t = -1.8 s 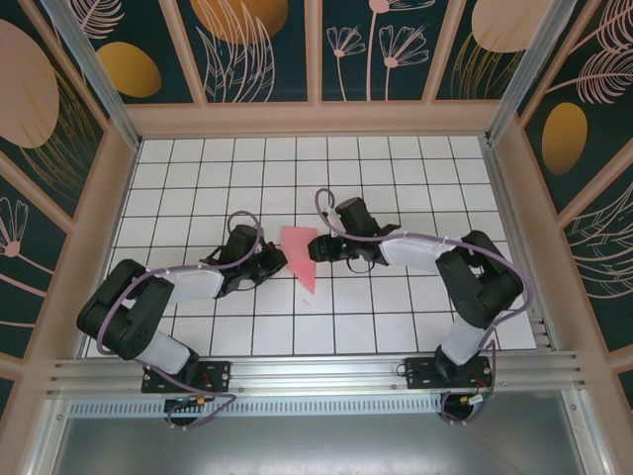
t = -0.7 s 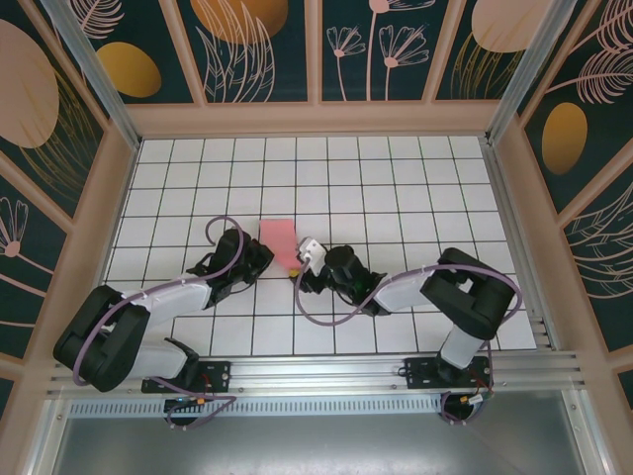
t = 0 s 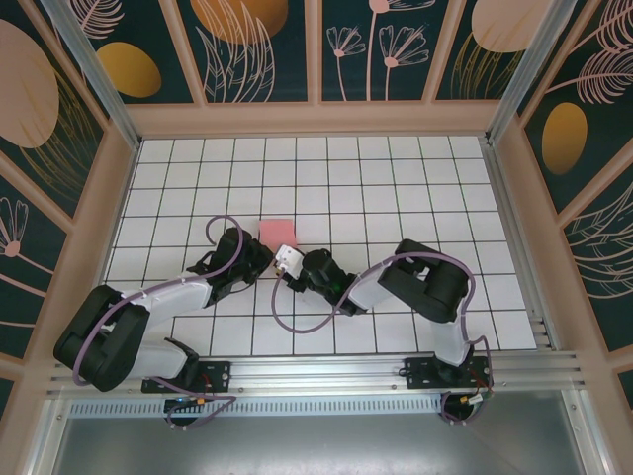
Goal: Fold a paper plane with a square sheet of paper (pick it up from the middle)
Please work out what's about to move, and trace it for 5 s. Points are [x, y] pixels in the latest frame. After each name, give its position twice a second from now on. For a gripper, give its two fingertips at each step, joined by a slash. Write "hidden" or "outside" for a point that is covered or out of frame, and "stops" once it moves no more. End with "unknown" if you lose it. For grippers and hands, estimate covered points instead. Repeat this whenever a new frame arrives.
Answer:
robot's left gripper: [271, 255]/[271, 255] [270, 256]/[271, 254] [250, 254]/[263, 238] [244, 254]/[261, 238] [257, 258]/[273, 245] [273, 263]/[283, 252] [276, 260]/[282, 254] [281, 257]/[285, 252] stops
robot's right gripper: [280, 265]/[286, 255] [282, 261]/[283, 260] [284, 261]/[284, 261] [290, 263]/[291, 263] [292, 263]/[292, 263] [293, 267]/[294, 266] [293, 268]/[298, 263] [287, 264]/[294, 257] [292, 266]/[294, 263] [292, 268]/[296, 264] [284, 260]/[288, 256]

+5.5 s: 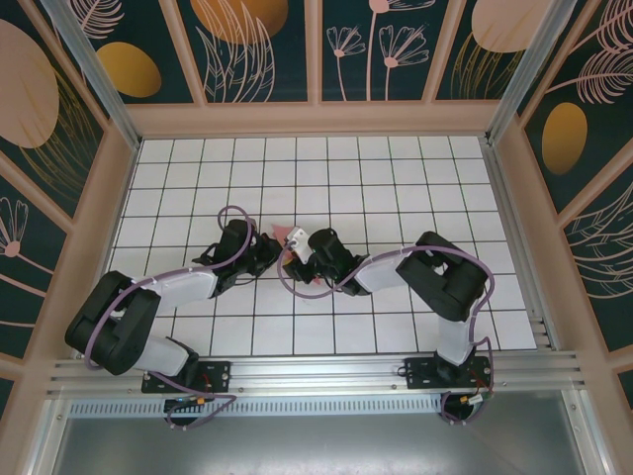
pink folded paper: [290, 248] [284, 250] [278, 252] [272, 254] stops
robot's left gripper: [282, 250]/[282, 249] [277, 251]/[282, 245] [258, 248]/[272, 234] [255, 258]/[268, 246] [255, 257]/[265, 249] [255, 257]/[263, 251] [254, 254]/[261, 250] [260, 252]/[265, 250] [266, 250]/[270, 248] stops
robot's right gripper: [286, 263]/[294, 254] [290, 260]/[291, 259] [289, 258]/[289, 258] [278, 261]/[278, 260] [279, 261]/[279, 261] [274, 256]/[275, 257] [277, 256]/[278, 257] [278, 259]/[279, 259] stops

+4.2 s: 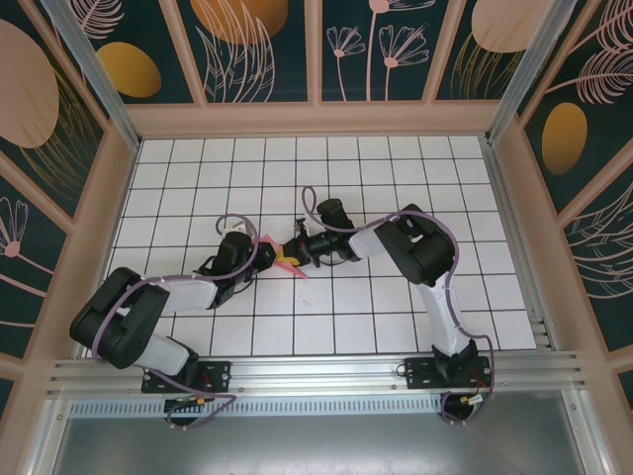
robot's right gripper: [279, 259]/[279, 259] [279, 260]/[280, 261] [279, 260]/[282, 262] [290, 255]/[297, 257] [285, 265]/[293, 260] [283, 268]/[293, 260] [279, 265]/[288, 258] [283, 266]/[285, 264] [285, 264]/[286, 264] [288, 263]/[289, 263] [291, 261]/[291, 261]

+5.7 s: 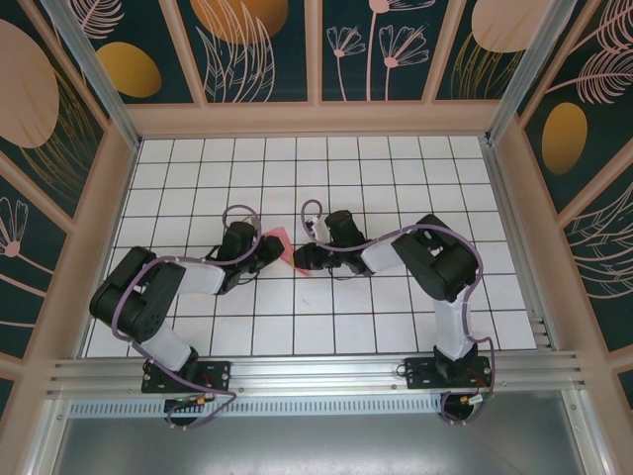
pink folded paper: [283, 247] [284, 246] [285, 245] [287, 243] [289, 240] [291, 239] [292, 239] stops
robot's left gripper: [275, 248]/[281, 245] [277, 248]/[282, 245] [277, 248]/[283, 244] [278, 245]/[283, 241] [279, 240]/[285, 237] [281, 240]/[287, 237] [284, 243]/[290, 239] [289, 241]/[294, 238] stops
robot's right gripper: [291, 261]/[293, 261] [289, 260]/[293, 261] [291, 261]/[293, 261] [296, 258]/[296, 258] [298, 252]/[299, 252] [302, 255]/[302, 256] stops

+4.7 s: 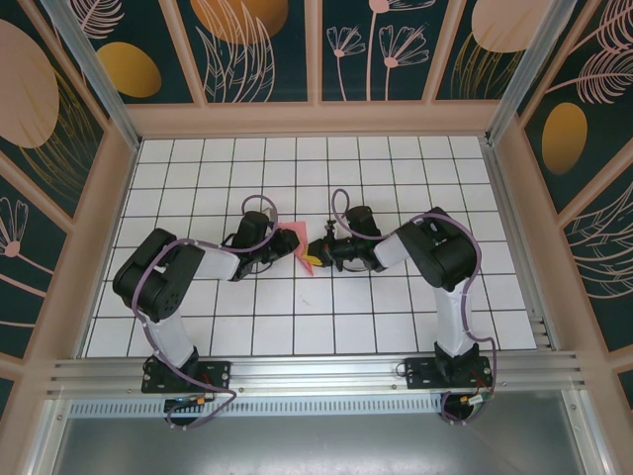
robot's right gripper: [303, 256]/[303, 257] [303, 257]/[305, 260] [306, 261]/[312, 264] [303, 262]/[311, 262] [308, 260]/[310, 260] [313, 260]/[313, 260] [311, 264]/[311, 264] [315, 268]/[315, 268] stops

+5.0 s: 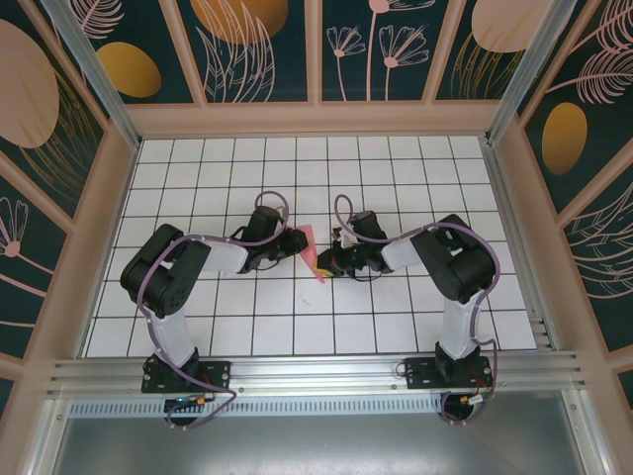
robot's right gripper: [314, 268]/[314, 268] [314, 269]/[316, 270] [317, 274]/[318, 274] [320, 272]/[321, 272] [323, 275]/[323, 275] [326, 275]/[327, 276] [331, 278]/[333, 278] [308, 264]/[311, 264] [311, 267]/[312, 267] [320, 272]/[321, 272] [331, 284]/[332, 284]

